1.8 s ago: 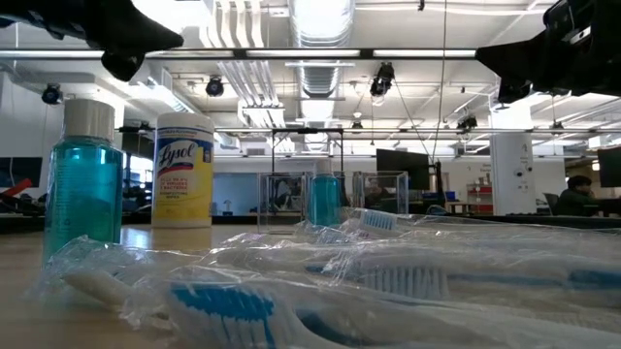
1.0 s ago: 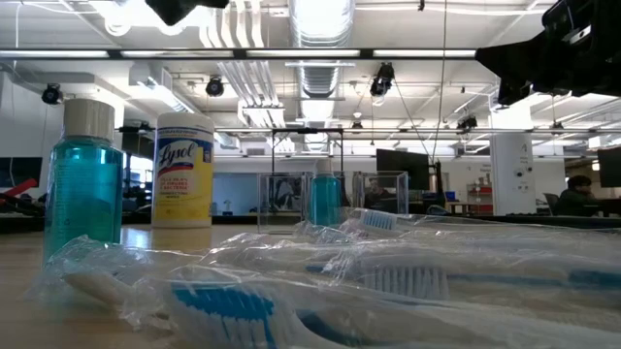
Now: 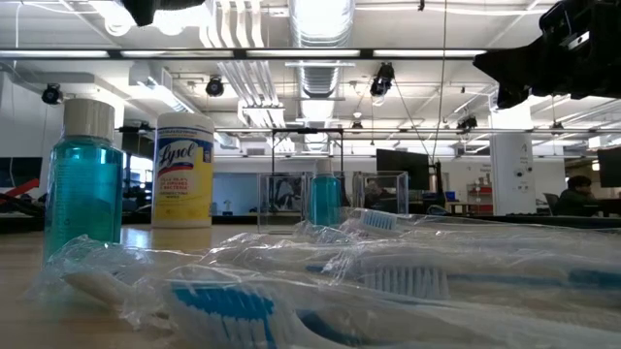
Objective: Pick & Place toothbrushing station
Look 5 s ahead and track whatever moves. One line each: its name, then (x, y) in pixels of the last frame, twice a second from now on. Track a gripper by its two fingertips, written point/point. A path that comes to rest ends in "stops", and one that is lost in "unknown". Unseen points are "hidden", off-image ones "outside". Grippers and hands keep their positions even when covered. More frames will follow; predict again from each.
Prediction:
teal mouthwash bottle: (84, 197) (84, 197) (84, 197) (85, 197) (90, 136) (93, 51) (87, 68) (120, 44) (209, 16) (303, 45) (333, 98)
robot's left gripper: (148, 21)/outside (136, 77)/(90, 38) (118, 135)/(71, 113) (115, 149)/(72, 134) (107, 136)/(81, 125) outside (84, 40)/(64, 20) (103, 42)/(89, 23) outside (302, 30)/(304, 22) (323, 86)/(326, 84)

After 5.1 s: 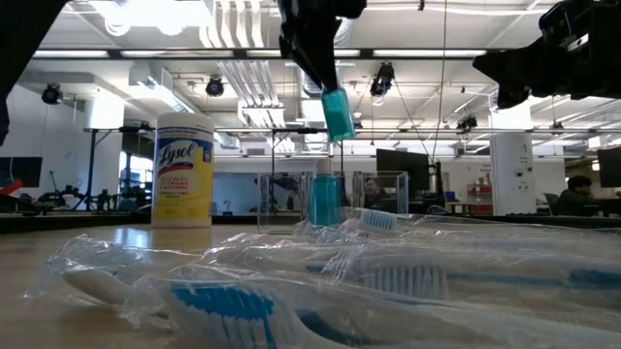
teal mouthwash bottle: (336, 108) (341, 120) (342, 132) (342, 142) (340, 151) (337, 159) (334, 172) (340, 192) (342, 198) stops
robot's left gripper: (324, 94)/(326, 92) (331, 102)/(330, 102) (340, 111)/(332, 113) (339, 128)/(329, 132) (335, 129)/(325, 133) (336, 137)/(323, 141) (333, 151)/(321, 155) (343, 151)/(326, 157) (341, 103)/(327, 109) outside (154, 26)/(153, 25)
robot's right gripper: (472, 63)/(472, 63) (472, 64)/(472, 64) (472, 65)/(472, 65) (472, 65)/(472, 65) (471, 65)/(471, 65) (471, 65)/(471, 65) (471, 66)/(471, 66) (471, 67)/(471, 67) (470, 69)/(470, 69) (470, 68)/(470, 68) (462, 82)/(462, 82)

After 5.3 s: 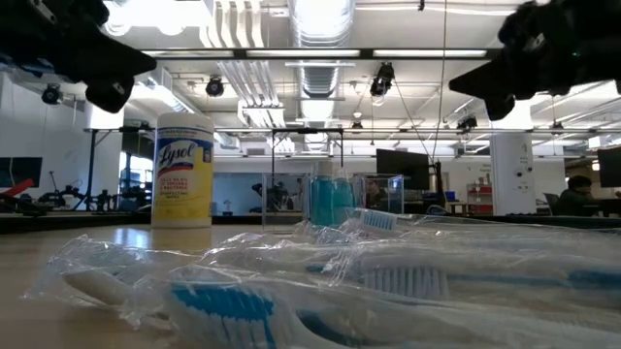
robot's left gripper: (153, 67)/(153, 67) (151, 92)/(150, 91) (150, 94)/(149, 93) (148, 101)/(147, 101) (145, 116)/(144, 115) stops
robot's right gripper: (446, 88)/(446, 88) (391, 98)/(391, 98) (340, 115)/(340, 116) (342, 132)/(335, 140) (338, 144)/(328, 159) (337, 167)/(327, 180) (337, 161)/(327, 174) (344, 172)/(334, 181) (342, 179)/(334, 183) stops

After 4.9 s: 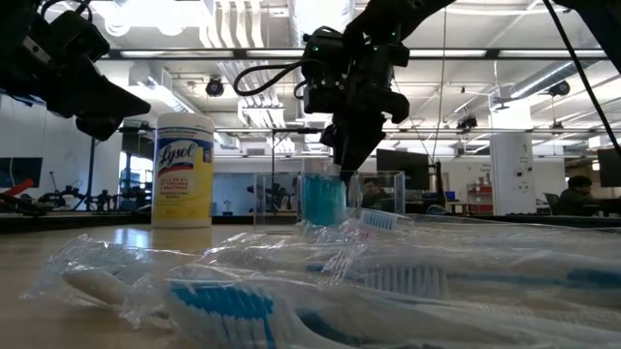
robot's left gripper: (145, 117)/(144, 116) (144, 117)/(143, 116) (143, 116)/(142, 115) (143, 116)/(142, 115) (143, 117)/(142, 116) (143, 117)/(142, 116) (143, 117)/(142, 116) (143, 118)/(142, 117) (142, 118)/(141, 117) (145, 104)/(144, 103) (131, 45)/(130, 44)
robot's right gripper: (341, 179)/(336, 182) (341, 164)/(333, 169) (337, 167)/(330, 173) (338, 172)/(332, 176) (337, 172)/(334, 174) (336, 159)/(328, 165) (339, 159)/(329, 168) (343, 100)/(335, 111) outside outside outside

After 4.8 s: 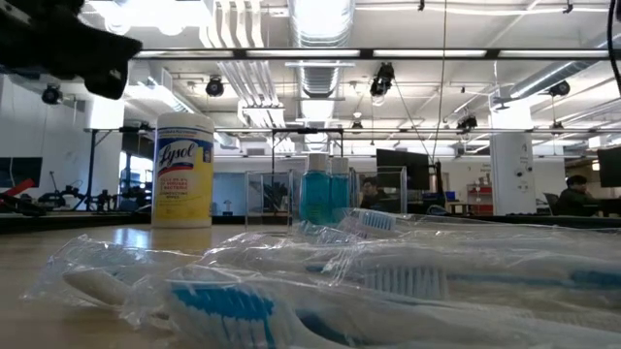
robot's left gripper: (138, 54)/(137, 53) (131, 46)/(130, 45) (129, 61)/(128, 61) (127, 73)/(127, 73) (124, 84)/(123, 83) stops

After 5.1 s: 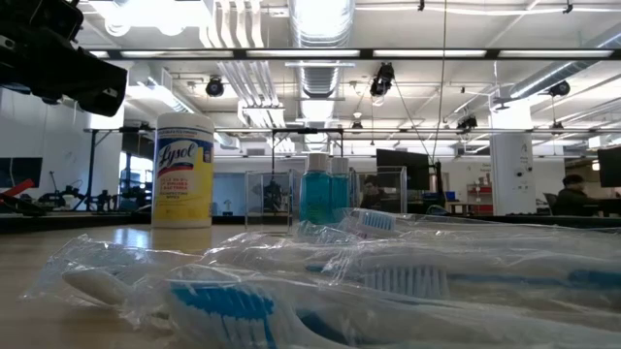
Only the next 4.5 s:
teal mouthwash bottle: hidden hidden (436, 14) (382, 39) (354, 55) (360, 84) (359, 94) (355, 100) (351, 114) (350, 126)
robot's right gripper: outside outside outside (394, 9)/(392, 17) (365, 21)/(360, 26) (376, 58)/(368, 61) (368, 59)/(360, 62) (368, 67)/(359, 68) (364, 95)/(353, 95) (361, 97)/(350, 96)

